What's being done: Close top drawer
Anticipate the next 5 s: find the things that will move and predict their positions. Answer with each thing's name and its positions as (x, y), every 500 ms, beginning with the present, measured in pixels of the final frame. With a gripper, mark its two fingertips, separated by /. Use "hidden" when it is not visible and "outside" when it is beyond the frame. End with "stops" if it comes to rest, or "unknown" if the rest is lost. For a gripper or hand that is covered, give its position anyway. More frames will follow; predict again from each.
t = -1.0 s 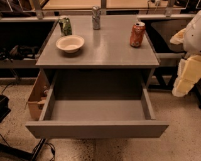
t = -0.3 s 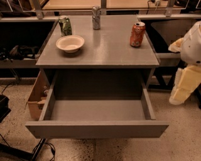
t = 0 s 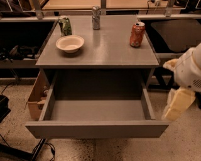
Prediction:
gray top drawer: (97, 103) (97, 103) (97, 103) (97, 103) (97, 103) (97, 103) (97, 102) (97, 99) (97, 97) (98, 94) (98, 90)
robot gripper with yellow fingers: (164, 65)/(165, 119) (151, 101)/(148, 134) (141, 137)/(139, 147) (135, 150)/(134, 156) (131, 147)/(129, 152) (130, 138)/(129, 143) (131, 135)/(129, 140) (130, 131)/(128, 136) (130, 125)/(128, 129) (130, 119)/(129, 124) (131, 114)/(130, 118)

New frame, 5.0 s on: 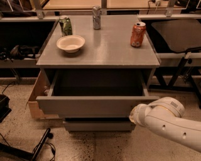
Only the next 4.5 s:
gray top drawer: (98, 90) (97, 89) (97, 86) (97, 84) (98, 82) stops
robot gripper with yellow fingers: (131, 114)/(130, 118) (133, 106)/(131, 110) (134, 100)/(132, 104) (135, 97)/(134, 101) (136, 94)/(135, 98) (137, 92)/(136, 96) (138, 90)/(134, 103) (140, 88)/(133, 108) (140, 87)/(134, 104) (145, 93)/(143, 100)

